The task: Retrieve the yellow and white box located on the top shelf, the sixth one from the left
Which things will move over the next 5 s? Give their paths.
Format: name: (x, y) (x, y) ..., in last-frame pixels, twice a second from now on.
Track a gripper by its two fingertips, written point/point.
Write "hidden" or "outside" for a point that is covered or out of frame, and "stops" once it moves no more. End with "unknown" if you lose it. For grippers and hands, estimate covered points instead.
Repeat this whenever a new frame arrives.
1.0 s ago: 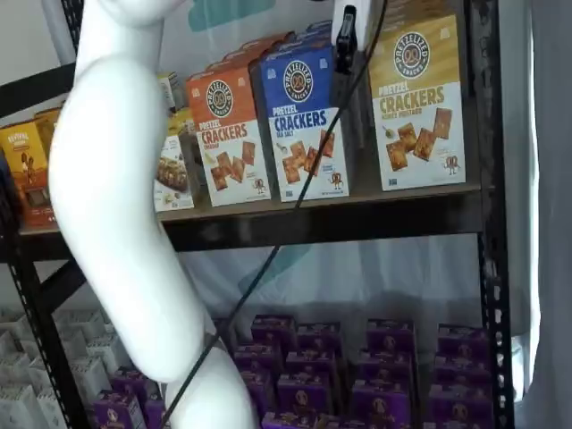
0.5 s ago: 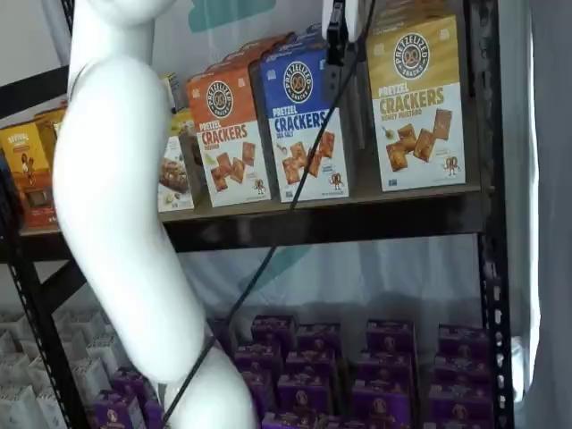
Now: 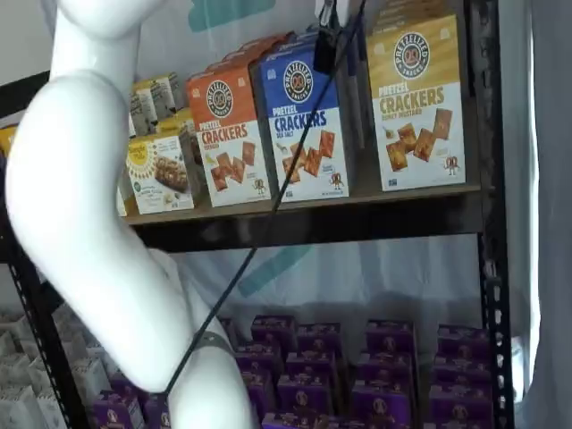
gripper: (324, 69)/(339, 28) (358, 58)/(366, 6) (376, 59)/(380, 10) (386, 62)/(388, 17) (393, 70)/(395, 28) (398, 71)/(399, 38) (397, 67)/(398, 39) (399, 67)/(399, 39) (398, 66)/(399, 38) (397, 65)/(398, 43) (397, 64)/(398, 44)

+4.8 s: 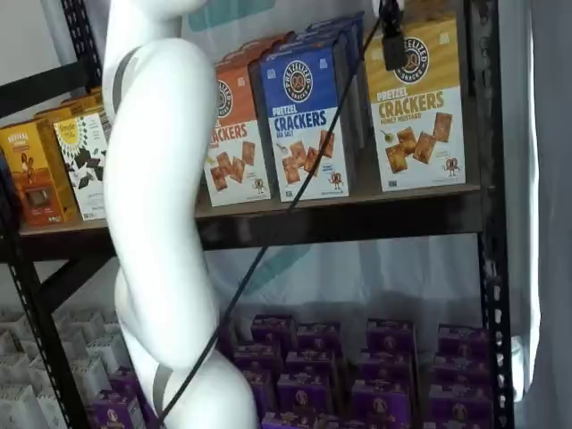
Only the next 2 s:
yellow and white pretzel crackers box: (416, 105) (413, 104) (410, 102) (404, 103) (385, 113)
gripper: (397, 64)/(398, 43) (398, 62)/(399, 45) (397, 60)/(398, 44) (388, 55)/(390, 39) (370, 64)/(373, 45)

